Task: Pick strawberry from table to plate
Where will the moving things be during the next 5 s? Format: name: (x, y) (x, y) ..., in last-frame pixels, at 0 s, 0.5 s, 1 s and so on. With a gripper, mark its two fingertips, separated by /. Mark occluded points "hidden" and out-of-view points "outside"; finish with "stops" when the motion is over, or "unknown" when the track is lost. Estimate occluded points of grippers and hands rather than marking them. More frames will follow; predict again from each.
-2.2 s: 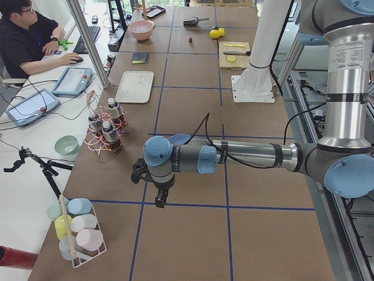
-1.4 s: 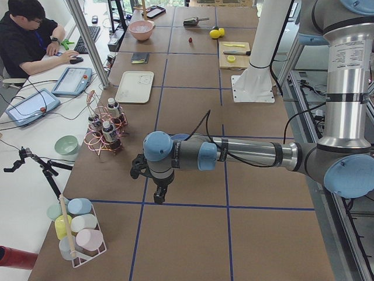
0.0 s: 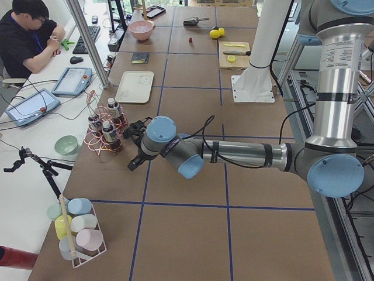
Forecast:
blue plate: (182, 149) (182, 149) (182, 149) (182, 149) (182, 149) (182, 148) (180, 133) (178, 118) (177, 103) (185, 91) (190, 85)
robot's left gripper: (134, 167)/(149, 154) (155, 166)/(165, 151) (170, 169)/(174, 157) (176, 172)/(179, 160) (179, 169)/(182, 161) (180, 170)/(181, 163) (180, 165)/(180, 164) (177, 142)/(178, 141) (174, 107)/(174, 106) (185, 96)/(185, 95) (190, 97)/(190, 96)

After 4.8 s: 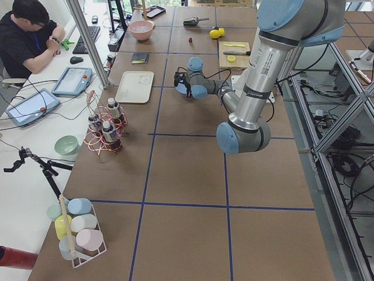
robot's left gripper: (189, 96)/(189, 96) (191, 97)/(191, 97) (191, 99)/(192, 94) (174, 105)/(179, 93) (145, 118)/(151, 105) (135, 151)/(142, 136) (149, 199)/(156, 179) (155, 202)/(161, 181) stops
robot's right gripper: (183, 8)/(183, 4) (183, 8)/(183, 4) (183, 8)/(183, 4) (181, 7)/(181, 3) (180, 8)/(178, 4) (180, 10)/(178, 6) (181, 12)/(179, 9) (184, 31)/(182, 27) (189, 40)/(188, 35) (190, 43)/(189, 38) (190, 43)/(189, 38)

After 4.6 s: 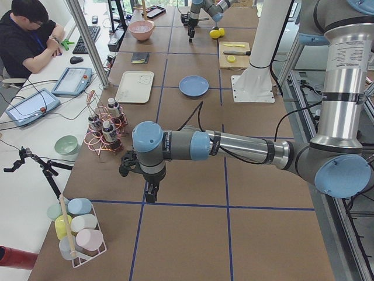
red strawberry: (191, 40) (191, 40) (190, 40) (190, 40) (189, 41) (189, 54) (190, 68) (190, 79) (192, 83) stops
robot's right gripper: (190, 43)/(189, 38) (190, 44)/(189, 39) (190, 44)/(189, 40) (190, 44)/(189, 41) (188, 45)/(187, 43) (184, 53)/(184, 51) (188, 71)/(188, 68) (190, 85)/(190, 82) (190, 87)/(191, 84) stops

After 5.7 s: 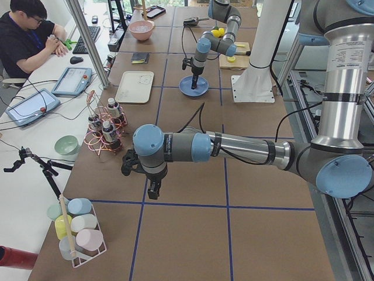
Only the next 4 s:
robot's right gripper: (192, 90)/(193, 84) (181, 77)/(182, 69) (165, 43)/(164, 36) (173, 18)/(171, 12) (186, 10)/(185, 4) stops

